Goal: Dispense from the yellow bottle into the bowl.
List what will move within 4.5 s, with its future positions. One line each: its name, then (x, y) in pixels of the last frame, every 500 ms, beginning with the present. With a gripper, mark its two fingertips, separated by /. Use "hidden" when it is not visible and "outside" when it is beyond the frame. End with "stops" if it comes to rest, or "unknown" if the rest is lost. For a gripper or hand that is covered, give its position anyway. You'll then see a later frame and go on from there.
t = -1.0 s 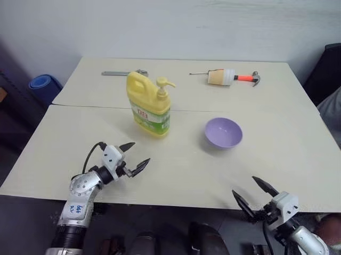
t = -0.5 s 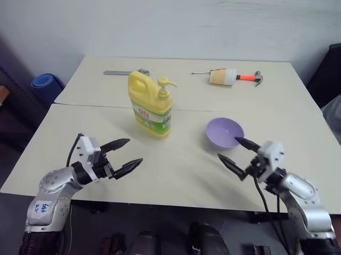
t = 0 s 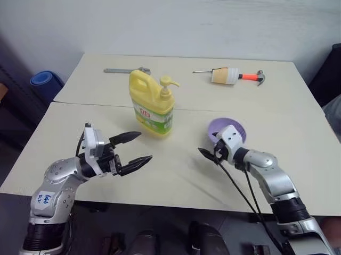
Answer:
purple bowl: (224, 133) (224, 133) (216, 123) (197, 107) (189, 100) (187, 98) (185, 96) (194, 104) (203, 112) (242, 136)
left gripper: (142, 133)/(152, 156) (142, 130)/(155, 152) (135, 109)/(148, 131) (155, 80)/(159, 87) (168, 62)/(170, 65) (169, 65)/(171, 67) (170, 68)/(172, 70) (161, 59)/(163, 61) (152, 50)/(154, 53) (112, 130)/(113, 132)
right gripper: (198, 148)/(212, 134) (199, 141)/(208, 135) (200, 133)/(204, 129) (185, 123)/(188, 118) (178, 118)/(181, 112) (175, 115)/(178, 110) (173, 113)/(176, 108) (182, 119)/(185, 114) (190, 125)/(193, 121) (226, 146)/(230, 143)

